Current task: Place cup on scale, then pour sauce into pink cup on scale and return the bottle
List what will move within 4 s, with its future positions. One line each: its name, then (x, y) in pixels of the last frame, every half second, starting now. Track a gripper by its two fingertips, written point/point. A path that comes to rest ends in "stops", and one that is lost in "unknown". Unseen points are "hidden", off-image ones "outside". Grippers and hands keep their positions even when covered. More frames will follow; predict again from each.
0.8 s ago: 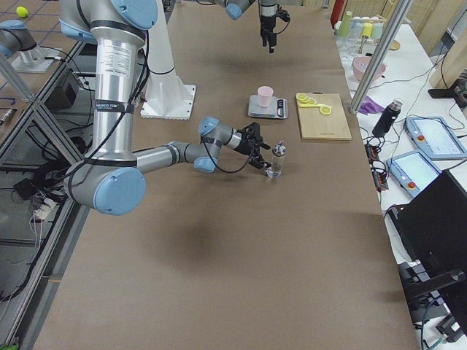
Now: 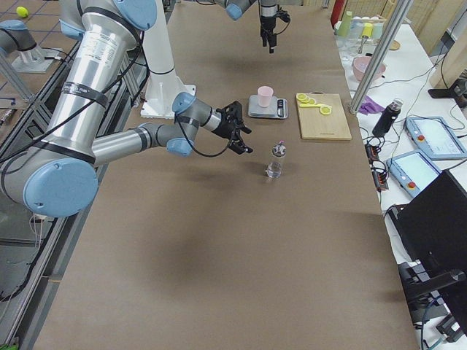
robot's left gripper: (264, 50)/(271, 56) (265, 50)/(271, 56) (266, 53)/(272, 59) (279, 40)/(283, 48) (294, 8)/(295, 17) (285, 3)/(285, 12) outside/(275, 4) outside/(263, 1) outside/(262, 2)
robot's right gripper: (251, 134)/(252, 152) (264, 130)/(266, 149) (289, 129)/(291, 150) (297, 139)/(304, 160) (289, 178)/(300, 200) (278, 216)/(289, 239) (271, 217)/(277, 242) (274, 209)/(278, 235) (274, 210)/(277, 235)

